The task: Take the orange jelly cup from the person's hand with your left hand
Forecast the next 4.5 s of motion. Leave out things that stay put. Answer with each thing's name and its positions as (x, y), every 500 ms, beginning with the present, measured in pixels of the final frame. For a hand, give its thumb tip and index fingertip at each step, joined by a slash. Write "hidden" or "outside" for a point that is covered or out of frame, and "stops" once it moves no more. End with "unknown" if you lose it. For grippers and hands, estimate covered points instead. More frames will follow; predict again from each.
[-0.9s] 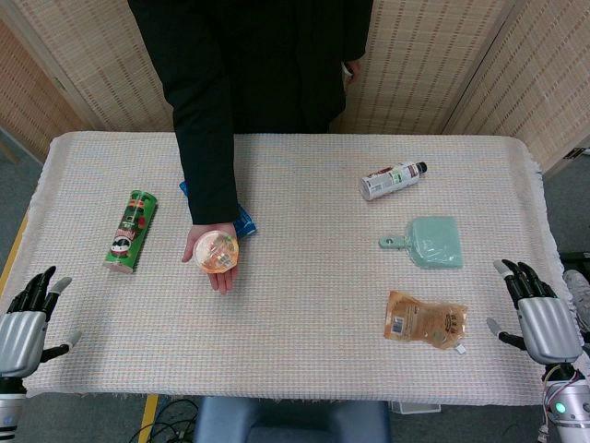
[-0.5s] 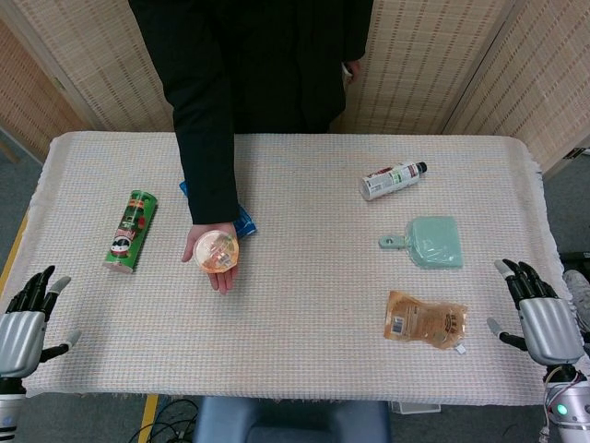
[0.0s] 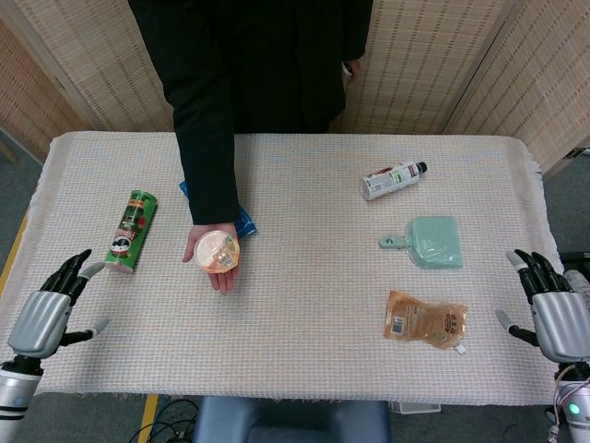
orange jelly cup: (217, 251) (217, 250) (218, 249) (219, 249) (219, 250) (210, 252) (185, 283) (171, 286) stops
left robot hand: (109, 319)/(103, 264) (166, 300)/(178, 242) (209, 288)/(230, 231) (223, 278)/(246, 225) (228, 273)/(244, 236) (226, 270)/(231, 234) (198, 302)/(209, 268) (181, 303)/(190, 271) (177, 303)/(186, 257) (174, 304)/(183, 248)
person's left hand (as seen in image): (184, 261)/(216, 290) (187, 261)/(216, 289) (190, 260)/(216, 287) (191, 260)/(216, 286) (193, 259)/(218, 286) (196, 259)/(218, 285) (206, 258)/(224, 284) stops

